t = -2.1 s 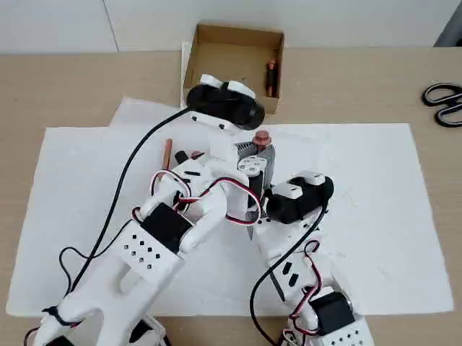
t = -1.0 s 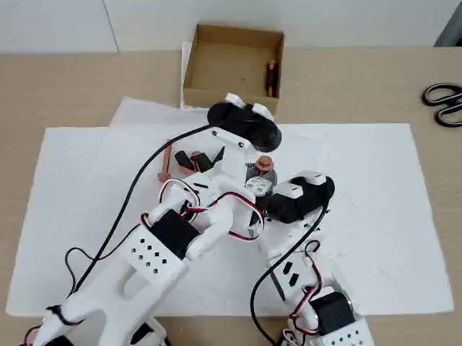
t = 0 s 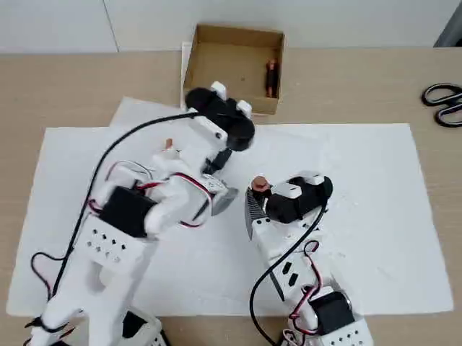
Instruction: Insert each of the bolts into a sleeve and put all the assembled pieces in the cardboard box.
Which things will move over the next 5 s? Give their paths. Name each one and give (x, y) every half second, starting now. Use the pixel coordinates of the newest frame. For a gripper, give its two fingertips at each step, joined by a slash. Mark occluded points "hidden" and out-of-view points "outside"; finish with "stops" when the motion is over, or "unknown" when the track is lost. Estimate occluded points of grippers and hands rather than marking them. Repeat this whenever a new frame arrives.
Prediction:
copper bolt: (258, 192) (311, 163) (288, 88) (274, 43) hidden hidden hidden (260, 76) stops
black sleeve: (260, 195) (310, 167) hidden hidden hidden hidden hidden (260, 83) stops
copper bolt: hidden (204, 179) (204, 179) (204, 179) (204, 179) (204, 179) (204, 179) (204, 179) (204, 179) (211, 180) (214, 180)
copper bolt: hidden (200, 174) (200, 174) (200, 174) (200, 174) (200, 174) (200, 174) (200, 174) (200, 174) (206, 175) (209, 176)
white paper sheet: (202, 193) (202, 193) (202, 193) (202, 193) (202, 193) (202, 193) (202, 193) (202, 193) (202, 193) (209, 195) (212, 196)
left gripper: (217, 175)/(237, 191) (97, 148)/(129, 152) (70, 164)/(102, 165) (56, 183)/(87, 181) (59, 200)/(90, 195) (63, 204)/(95, 201) (72, 206)/(103, 204) (82, 205)/(113, 203) stops
right gripper: (249, 190)/(268, 187) (301, 156)/(322, 155) (280, 87)/(297, 85) (261, 51)/(275, 49) (249, 57)/(269, 56) (252, 68)/(278, 66) (256, 106)/(281, 102) (261, 186)/(284, 180) (264, 210)/(286, 203) (279, 206)/(299, 202) (287, 203)/(305, 200)

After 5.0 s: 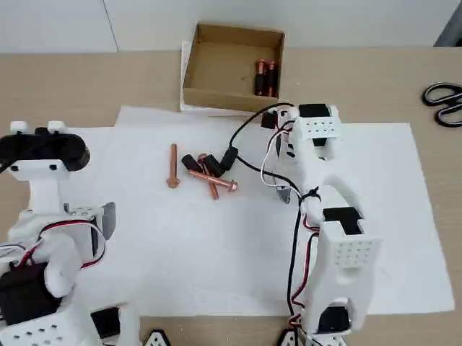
left gripper: (82, 205)/(113, 203) (82, 205)/(113, 203) (82, 205)/(113, 203) (82, 205)/(113, 203) (82, 205)/(113, 203) (82, 205)/(113, 203) (82, 205)/(113, 203) (94, 199)/(123, 195) (102, 202)/(130, 196) stops
right gripper: (287, 203)/(305, 200) (297, 199)/(315, 197) (283, 187)/(303, 185) (271, 202)/(291, 197) (277, 198)/(297, 194) (283, 195)/(303, 191) (284, 180)/(305, 177) (253, 146)/(276, 142) (207, 162)/(227, 153) (209, 171)/(228, 161) (211, 176)/(229, 166)

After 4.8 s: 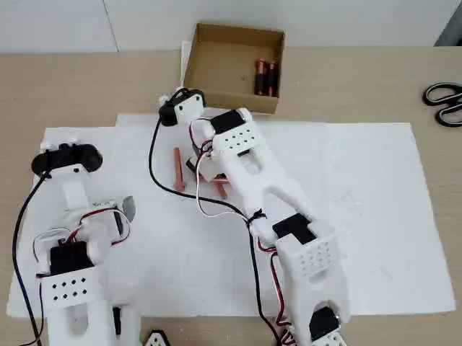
black sleeve: hidden (219, 169) (221, 166) (243, 159) (285, 175) (288, 191) (287, 192) (287, 192) (296, 183) (316, 160) hidden
left gripper: (103, 203)/(131, 197) (103, 203)/(131, 197) (103, 203)/(131, 197) (102, 201)/(130, 195) (99, 193)/(126, 188) (100, 194)/(128, 189) (100, 194)/(128, 189) (100, 194)/(128, 189) (103, 193)/(131, 189) (111, 190)/(138, 188) (125, 181)/(150, 182)
right gripper: (210, 177)/(230, 166) (212, 175)/(227, 166) (216, 171)/(229, 162) (236, 161)/(250, 155) (278, 175)/(292, 172) (281, 191)/(295, 188) (279, 192)/(294, 189) (280, 192)/(294, 189) (289, 182)/(303, 180) (308, 159)/(324, 158) (330, 145)/(349, 144)

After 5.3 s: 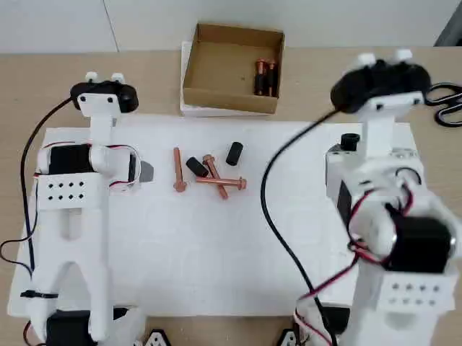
copper bolt: (178, 171) (178, 171) (178, 171) (178, 171) (177, 171) (173, 172) (167, 162) (161, 152) (154, 143) (163, 189) (168, 200)
black sleeve: (349, 145) (346, 180) hidden (344, 180) stops
left gripper: (126, 176)/(150, 177) (128, 190)/(151, 193) (128, 190)/(151, 194) (137, 173)/(161, 174) (163, 166)/(184, 168) (169, 173)/(178, 174) (163, 163)/(172, 166) (156, 153)/(165, 157) (150, 143)/(159, 149) (152, 183)/(151, 192) (160, 195)/(158, 204)
right gripper: (339, 149)/(360, 148) (335, 184)/(355, 181) (334, 187)/(353, 185) (335, 183)/(354, 181) stops

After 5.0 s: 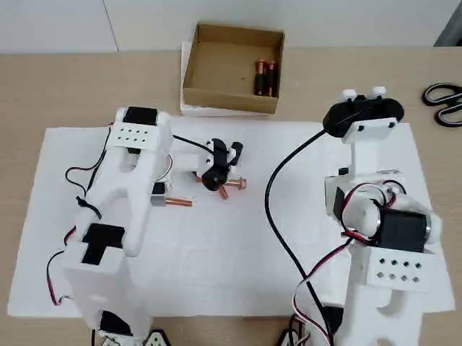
copper bolt: (168, 200) (172, 200) (180, 202) (179, 199) (180, 200) (180, 199) (180, 204) (177, 211) (175, 204) (167, 187) (155, 189)
left gripper: (160, 195)/(158, 204) (163, 195)/(162, 204) (168, 187)/(168, 197) (166, 159)/(180, 167) (165, 196)/(183, 189) (157, 203)/(173, 192) (157, 210)/(170, 199) (159, 212)/(168, 203) (161, 199)/(170, 193) (160, 177)/(170, 175) (152, 178)/(162, 180)

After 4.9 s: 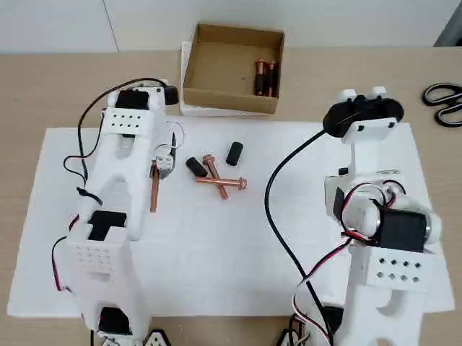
copper bolt: (154, 187) (157, 198) (159, 199) (161, 181) (159, 149) (160, 121) (172, 117) (176, 126) (185, 135) (216, 147) (231, 156)
black sleeve: (344, 177) (347, 178) (347, 178) (347, 178) hidden hidden hidden hidden (249, 188) (247, 188) (244, 191)
left gripper: (151, 176)/(161, 177) (155, 188)/(166, 190) (157, 190)/(167, 192) (157, 172)/(167, 174) (155, 138)/(166, 139) (155, 108)/(167, 110) (165, 110)/(179, 112) (168, 116)/(183, 117) (177, 124)/(193, 123) (210, 137)/(226, 137) (225, 146)/(241, 146)
right gripper: (335, 181)/(354, 179) (337, 182)/(357, 179) (338, 182)/(357, 180) (338, 182)/(357, 180) (333, 185)/(353, 182) (324, 188)/(343, 185) (298, 191)/(316, 187) (266, 190)/(283, 183) (239, 189)/(257, 180) (238, 190)/(255, 181) (235, 192)/(251, 183)

